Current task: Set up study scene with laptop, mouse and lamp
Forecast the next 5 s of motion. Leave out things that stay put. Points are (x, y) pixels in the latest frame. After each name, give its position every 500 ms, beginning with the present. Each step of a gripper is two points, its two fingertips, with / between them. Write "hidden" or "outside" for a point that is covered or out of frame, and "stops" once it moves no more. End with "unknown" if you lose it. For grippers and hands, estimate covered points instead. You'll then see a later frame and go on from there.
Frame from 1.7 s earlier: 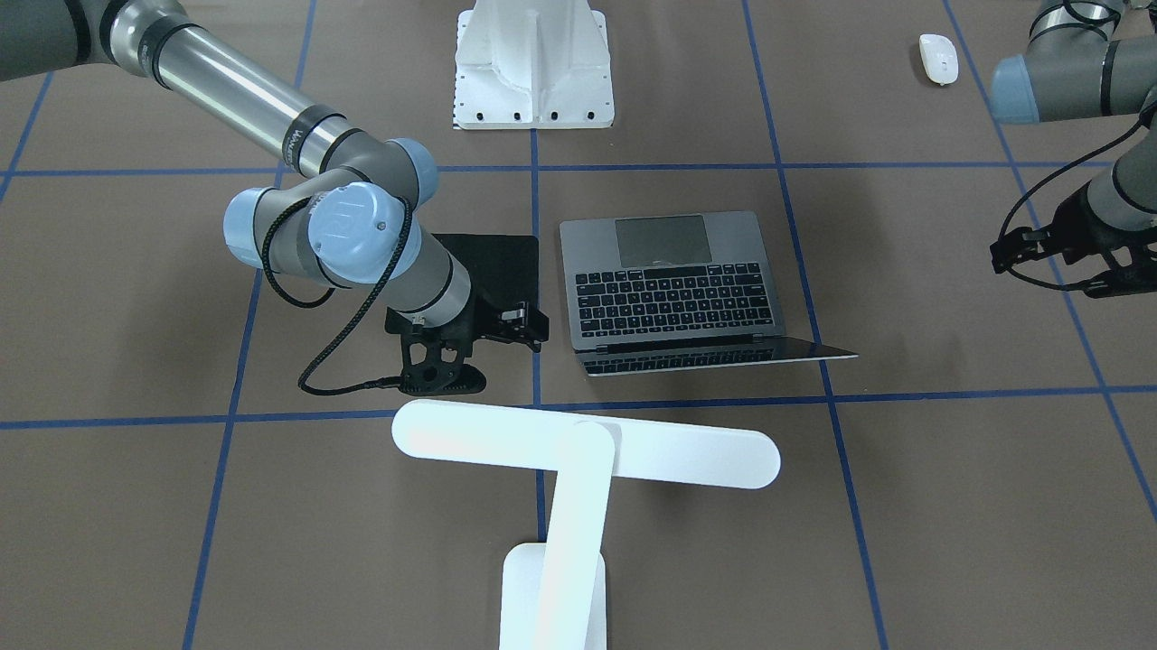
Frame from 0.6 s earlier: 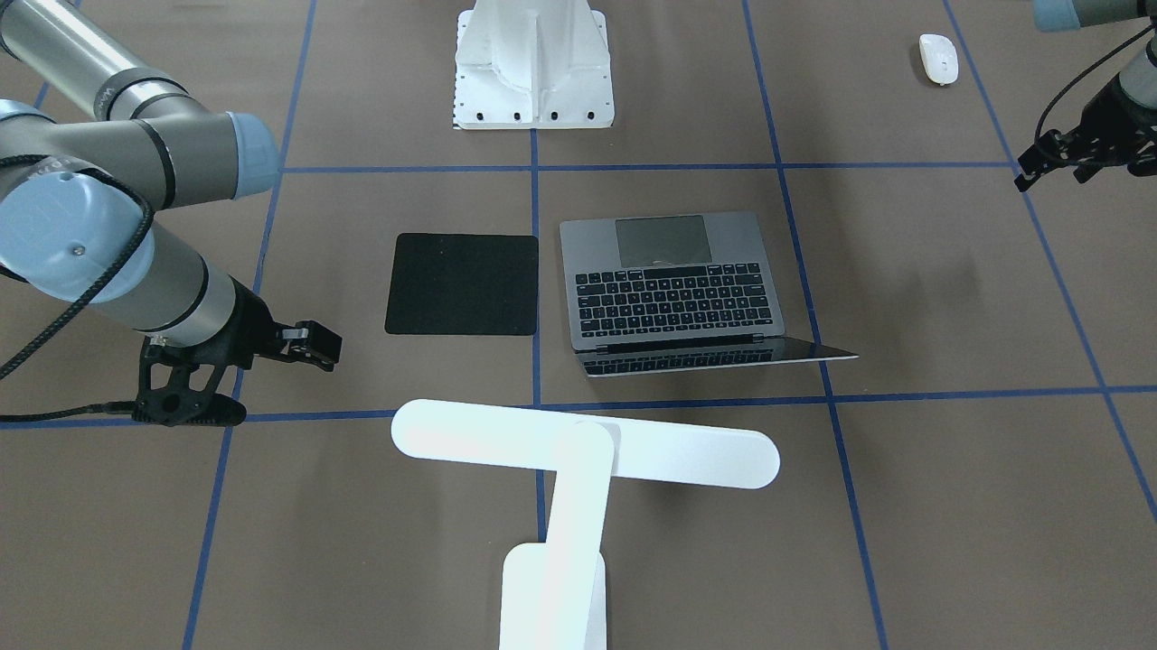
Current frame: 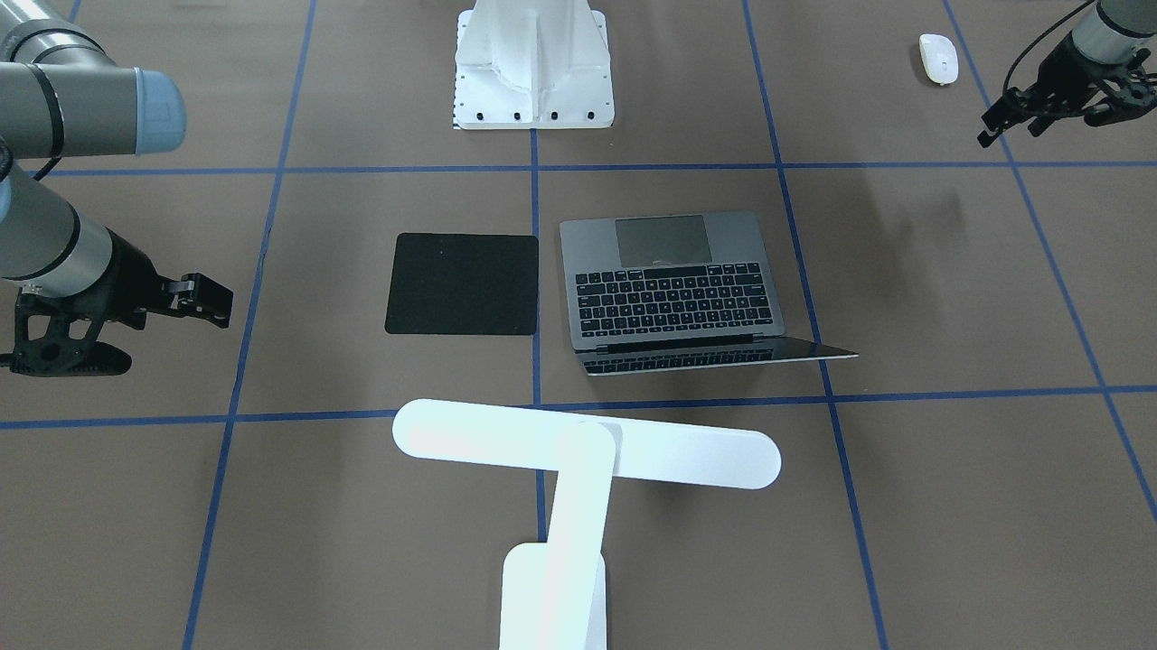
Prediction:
robot's left gripper: (1033, 134)/(985, 143) (1018, 87)/(969, 94) (998, 66)/(948, 68) (978, 50)/(928, 47) (979, 45)/(929, 41) (969, 55)/(920, 51) (976, 57)/(927, 54) (966, 59)/(918, 56) (965, 58)/(917, 55) (966, 56)/(918, 53) (962, 48)/(914, 46)

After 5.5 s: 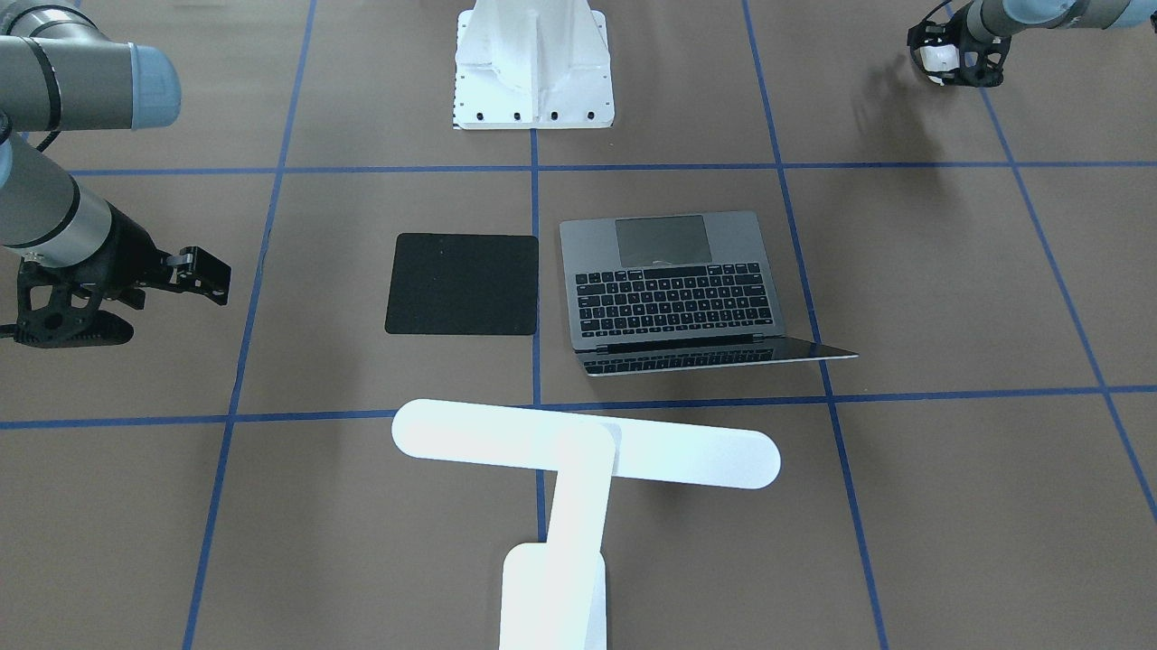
white computer mouse: (938, 60) (941, 59) (943, 57) (926, 48) (910, 39) (883, 37) (831, 54) (779, 71) (720, 89) (643, 115) (573, 160)
robot's left gripper: (962, 46)/(915, 44) (963, 47)/(918, 44) (959, 48)/(924, 46) (957, 45)/(926, 42) (935, 34)/(906, 31) (890, 14)/(862, 10) (841, 21)/(813, 16) (795, 50)/(766, 48) (722, 78)/(689, 79) (648, 99)/(611, 101) (577, 140)/(538, 144)
robot's right gripper: (225, 299)/(149, 303) (225, 299)/(149, 303) (225, 299)/(149, 303) (226, 297)/(150, 302) (229, 296)/(153, 301) (233, 297)/(158, 302) (239, 296)/(165, 301) (239, 299)/(165, 304) (237, 304)/(163, 308) (222, 306)/(147, 310) (196, 312)/(120, 313)

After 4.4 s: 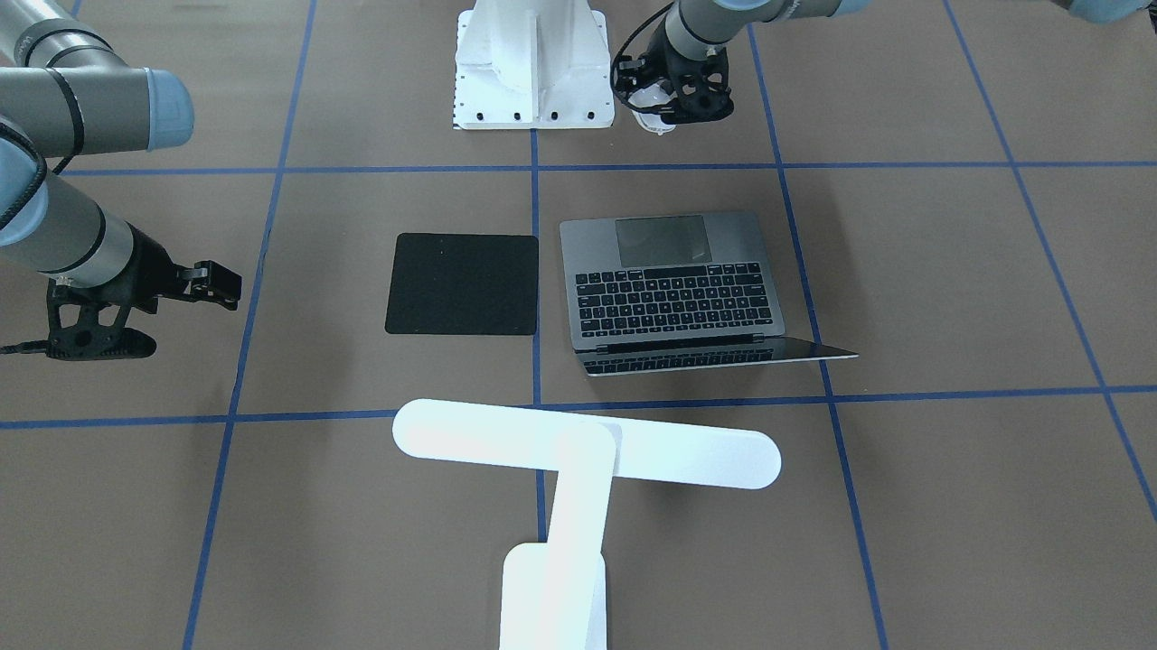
white computer mouse: (653, 108) (583, 153) (516, 197) (490, 238) (477, 267) (481, 278) stops
robot's left gripper: (660, 94)/(624, 97) (586, 133)/(548, 137) (533, 189)/(492, 192) (505, 232)/(464, 235) (493, 254)/(452, 258) (499, 263)/(460, 267) (500, 262)/(462, 266) (499, 258)/(459, 262) (507, 257)/(448, 263) (522, 259)/(459, 263) (638, 231)/(572, 232)
robot's right gripper: (226, 305)/(152, 309) (198, 312)/(122, 313) (191, 314)/(114, 314) (188, 315)/(112, 315) (190, 315)/(113, 316) (190, 315)/(114, 315) (191, 315)/(114, 315) (194, 313)/(118, 314) (192, 313)/(115, 314) (178, 317)/(97, 319) (128, 326)/(44, 325)

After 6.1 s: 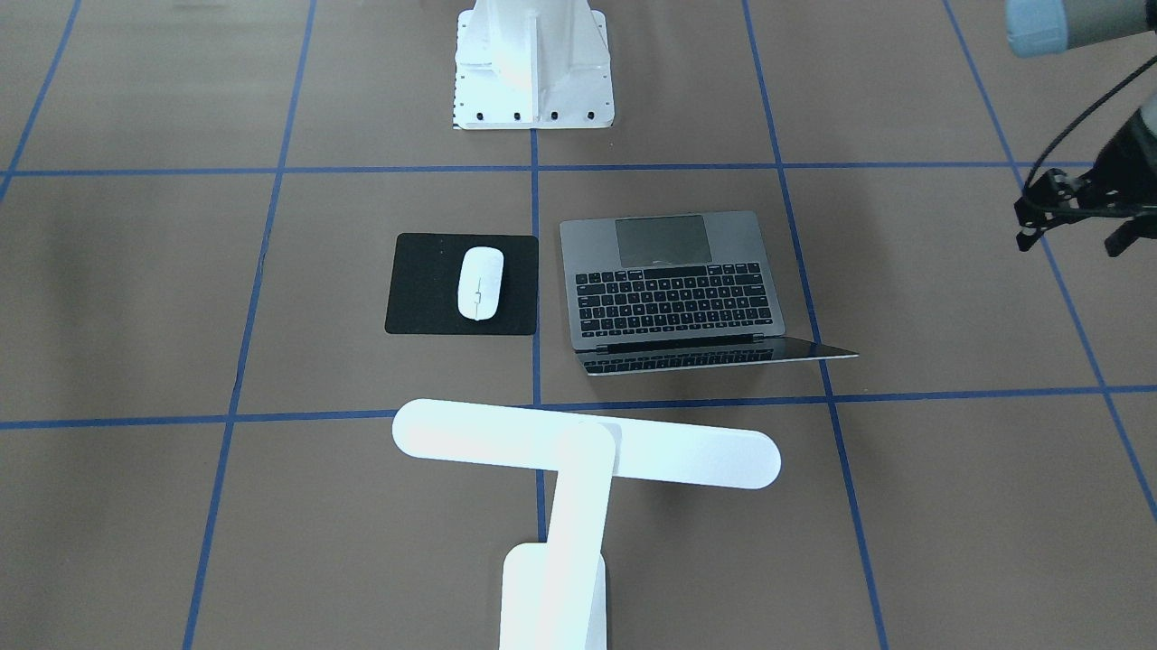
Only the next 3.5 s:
robot's left gripper: (1105, 251)/(1023, 245) outside outside outside outside stops

